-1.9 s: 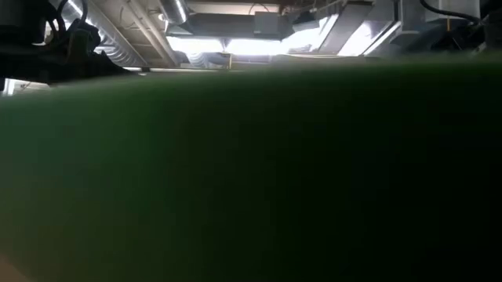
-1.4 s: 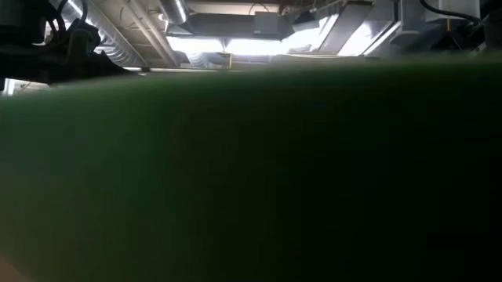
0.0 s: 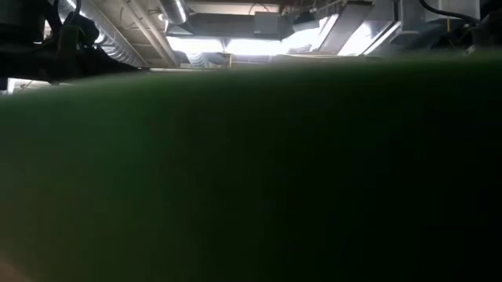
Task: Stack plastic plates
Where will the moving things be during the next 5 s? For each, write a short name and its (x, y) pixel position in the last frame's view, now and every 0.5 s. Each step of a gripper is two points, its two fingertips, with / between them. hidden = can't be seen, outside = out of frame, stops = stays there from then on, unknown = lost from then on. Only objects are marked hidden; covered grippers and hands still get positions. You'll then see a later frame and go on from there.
light green plate: (263, 174) (263, 174) (263, 174) (263, 174) (263, 174) (263, 174) (264, 172) (265, 171) (266, 170) (267, 179) (269, 194)
robot's left gripper: (146, 75)/(146, 75) (159, 68)/(159, 67) (184, 77)/(184, 76) (196, 80)/(196, 80) (200, 90)/(200, 88) (218, 85)/(217, 76) (237, 106)/(242, 96) (235, 147)/(238, 135) (223, 146)/(227, 137) (210, 185)/(213, 178) (210, 193)/(211, 190)
robot's right gripper: (387, 86)/(386, 88) (383, 76)/(382, 77) (382, 77)/(382, 78) (382, 76)/(382, 76) (383, 82)/(383, 83) (390, 74)/(384, 82) (387, 61)/(377, 73) (372, 82)/(368, 91) (371, 69)/(367, 79) stops

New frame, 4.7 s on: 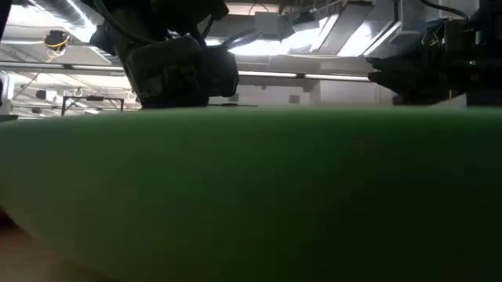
light green plate: (268, 192) (270, 195) (251, 163) (251, 150) (290, 192) (396, 80) (422, 85) (456, 91) (468, 124) (464, 155) (464, 170)
dark teal plate: hidden hidden hidden hidden hidden (490, 185) (490, 185) (490, 185) (486, 191) (466, 194) (461, 194)
robot's left gripper: (211, 186)/(213, 180) (217, 189)/(216, 186) (225, 183)/(225, 182) (232, 175)/(232, 174) (283, 117)/(283, 117) (324, 70)/(324, 70) (351, 72)/(351, 72) (424, 64)/(425, 62) (460, 99)/(462, 98) (455, 107)/(464, 102) (431, 106)/(443, 97)
robot's right gripper: (371, 70)/(367, 80) (370, 75)/(367, 84) (370, 75)/(367, 85) (369, 71)/(367, 82) (370, 63)/(367, 76) (373, 51)/(369, 65) (381, 30)/(375, 47) (383, 29)/(377, 46) (382, 32)/(377, 49) (381, 33)/(376, 50) (376, 43)/(373, 59)

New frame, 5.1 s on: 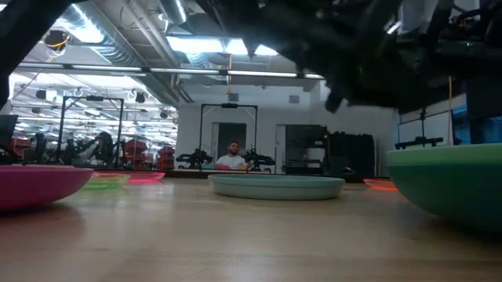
opaque pink plate: (31, 186) (31, 186) (31, 186) (31, 186) (31, 186) (31, 186) (31, 186) (31, 186) (32, 186) (45, 185) (77, 182)
robot's left gripper: (421, 101)/(431, 94) (336, 32)/(341, 21) (283, 30)/(285, 20) (287, 38)/(290, 29) (282, 74)/(286, 63) (254, 124)/(255, 123) (247, 157)/(240, 157) (131, 146)/(111, 144) (88, 179)/(64, 181) (79, 191)/(67, 191) (123, 160)/(123, 160)
robot's right gripper: (374, 47)/(371, 63) (371, 58)/(371, 71) (371, 58)/(370, 71) (369, 64)/(369, 76) (357, 77)/(360, 93) (354, 77)/(357, 95) stops

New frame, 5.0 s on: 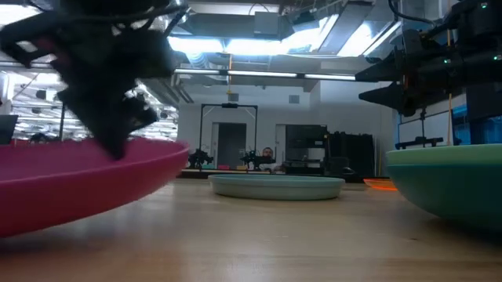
opaque pink plate: (77, 182) (267, 39) (439, 60) hidden hidden hidden hidden hidden hidden hidden hidden
pale gray-blue plate: (276, 186) (276, 186) (276, 186) (276, 186) (276, 186) (276, 186) (276, 186) (276, 186) (276, 186) (288, 172) (320, 134)
robot's left gripper: (123, 160)/(123, 160) (269, 51)/(269, 50) (382, 50)/(383, 49) (426, 82)/(428, 81) (416, 96)/(427, 90) (377, 71)/(385, 63) (290, 87)/(289, 82) (251, 164)/(246, 168) (249, 180)/(244, 184) (251, 201)/(250, 201) (310, 124)/(310, 125)

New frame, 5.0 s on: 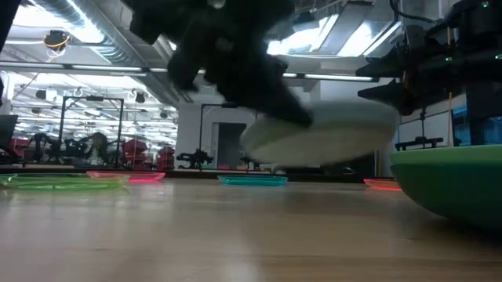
pale gray-blue plate: (320, 134) (420, 72) (455, 127) hidden hidden hidden hidden hidden hidden hidden hidden
translucent lime plate: (64, 182) (64, 182) (64, 182) (64, 182) (64, 182) (64, 182) (64, 182) (64, 182) (64, 182) (68, 182) (81, 181)
robot's left gripper: (310, 124)/(310, 125) (412, 21)/(411, 20) outside outside outside (327, 85)/(322, 81) (193, 73)/(183, 69) (127, 141)/(122, 140) (93, 172)/(89, 175) (86, 181)/(82, 184) (83, 189)/(81, 190)

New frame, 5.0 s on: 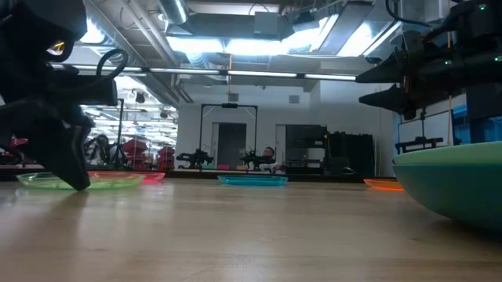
translucent lime plate: (81, 181) (148, 134) (216, 86) (329, 71) (443, 56) hidden hidden hidden hidden hidden hidden
robot's left gripper: (83, 189)/(81, 190) (111, 164)/(111, 164) (195, 50)/(195, 50) (274, 19)/(274, 19) outside (499, 30)/(500, 28) (395, 87)/(398, 84) (297, 100)/(297, 101) (237, 148)/(235, 151) (232, 164)/(229, 167) (238, 179)/(236, 183)
robot's right gripper: (355, 83)/(358, 101) (355, 76)/(357, 95) (361, 51)/(356, 73) (360, 50)/(356, 73) (360, 51)/(356, 74) (359, 54)/(356, 77) (359, 60)/(356, 82) (358, 70)/(357, 90) (358, 73)/(357, 93) (356, 78)/(360, 96) (356, 80)/(361, 97)

